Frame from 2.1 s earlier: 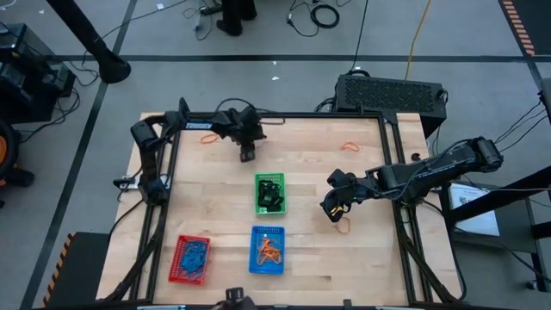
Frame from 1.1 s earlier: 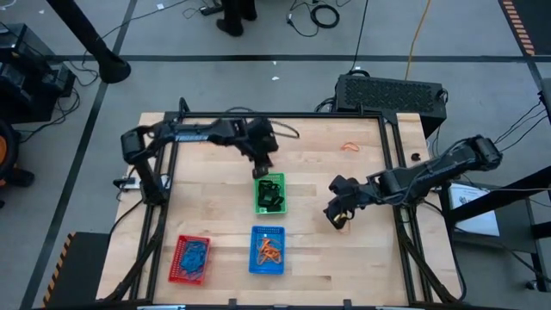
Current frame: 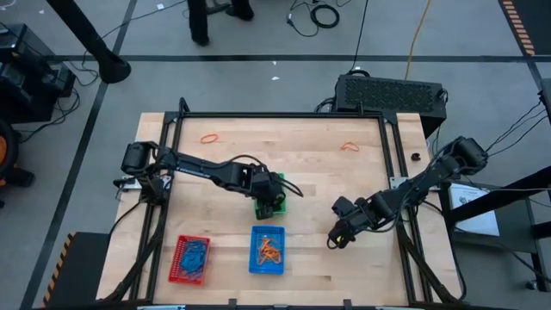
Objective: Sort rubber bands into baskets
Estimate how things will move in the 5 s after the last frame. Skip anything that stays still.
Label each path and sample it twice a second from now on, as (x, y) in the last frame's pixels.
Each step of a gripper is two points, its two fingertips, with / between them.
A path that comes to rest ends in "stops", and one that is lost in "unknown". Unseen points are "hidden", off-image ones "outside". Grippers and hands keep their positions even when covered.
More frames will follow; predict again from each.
orange rubber band: hidden hidden hidden (317, 233) (309, 228) (303, 223) (298, 219) (295, 219) hidden (272, 195) (272, 195)
robot's left gripper: (273, 193)/(274, 199) (280, 190)/(281, 198) (279, 199)/(280, 208) (295, 196)/(294, 205) (302, 209)/(300, 217) (302, 210)/(299, 219) (300, 212)/(298, 221) (299, 212)/(299, 212) (279, 194)/(279, 194) (275, 184)/(275, 184) (276, 223)/(276, 223)
robot's right gripper: (336, 231)/(342, 224) (335, 233)/(342, 226) (343, 229)/(343, 229) (322, 235)/(322, 235) (305, 227)/(305, 227) (300, 219)/(300, 219) (298, 212)/(298, 212) (299, 212)/(299, 212) (306, 197)/(309, 192) stops

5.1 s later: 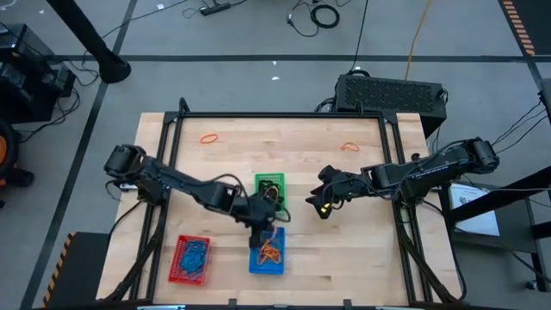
orange rubber band: (272, 195) (272, 195) (272, 195) hidden (272, 195) (275, 197) (276, 199) hidden (269, 242) (271, 250) (269, 251)
robot's left gripper: (274, 228)/(274, 228) (273, 238)/(274, 242) (261, 235)/(262, 242) (274, 199)/(277, 206) (275, 191)/(280, 194) (276, 193)/(281, 196) (282, 192)/(284, 193) (283, 190)/(283, 190) (268, 243)/(268, 243) (266, 253)/(267, 255) (262, 246)/(264, 250)

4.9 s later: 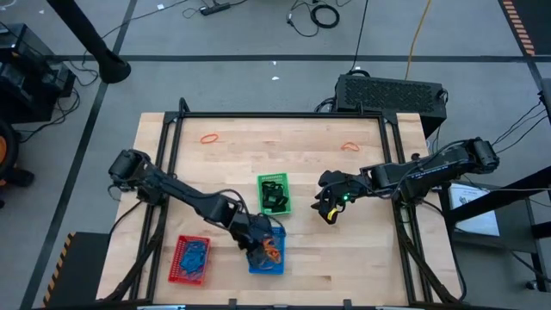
orange rubber band: (209, 139) (209, 139) hidden hidden (208, 139) hidden hidden (262, 203) (266, 227) (269, 246) (269, 247)
orange rubber band: (350, 146) (350, 146) (350, 146) (350, 146) (350, 146) (350, 146) (350, 146) (349, 146) (348, 146) (346, 149) (337, 160)
robot's left gripper: (262, 256)/(264, 259) (245, 186)/(247, 190) (212, 145)/(215, 147) (210, 141)/(213, 144) (212, 141)/(215, 144) (215, 143)/(215, 143) (239, 158)/(239, 158) (268, 217)/(268, 217) (274, 249)/(274, 249) (270, 252)/(273, 254) (273, 239)/(277, 243)
robot's right gripper: (312, 207)/(315, 199) (311, 204)/(315, 198) (305, 197)/(310, 193) (304, 195)/(310, 192) (304, 195)/(310, 193) (304, 195)/(310, 193) (305, 201)/(310, 197) (334, 177)/(341, 171) (349, 155)/(354, 147) (348, 151)/(352, 144) (350, 151)/(351, 149)

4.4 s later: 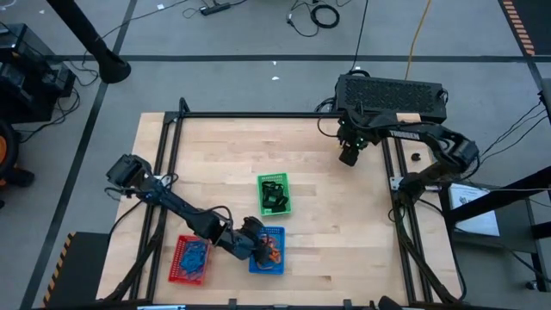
orange rubber band: (348, 146) (339, 157) (331, 169) (317, 185) (301, 206) (296, 215) (293, 213) (282, 219) (265, 245) (264, 249) (263, 253)
robot's left gripper: (271, 252)/(273, 253) (271, 247)/(275, 250) (270, 212)/(272, 218) (269, 192)/(272, 198) (286, 195)/(285, 203) (293, 210)/(290, 218) (293, 209)/(292, 211) (284, 226)/(284, 227) (266, 252)/(266, 252) (268, 252)/(269, 254) (265, 247)/(266, 252)
robot's right gripper: (348, 151)/(353, 144) (349, 152)/(352, 147) (341, 153)/(341, 153) (319, 186)/(319, 186) (301, 215)/(301, 215) (295, 216)/(295, 216) (294, 213)/(294, 213) (296, 214)/(296, 210) (305, 223)/(306, 214) (304, 218)/(305, 209) (298, 208)/(302, 200)

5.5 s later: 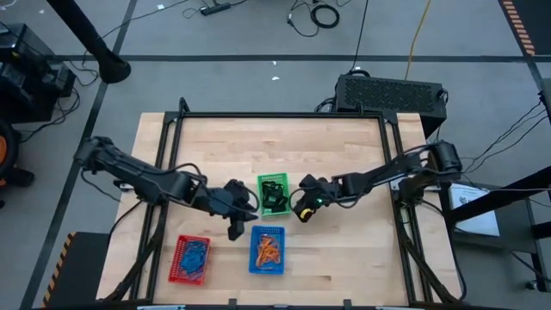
robot's left gripper: (258, 212)/(259, 219) (255, 209)/(256, 216) (252, 196)/(253, 203) (225, 155)/(226, 162) (200, 146)/(201, 151) (205, 154)/(206, 158) (217, 167)/(217, 170) stops
robot's right gripper: (298, 202)/(298, 202) (287, 206)/(287, 206) (291, 200)/(291, 200) (292, 182)/(292, 182) (323, 171)/(323, 171) (332, 180)/(332, 180) (339, 181)/(339, 181) (339, 188)/(339, 188) stops

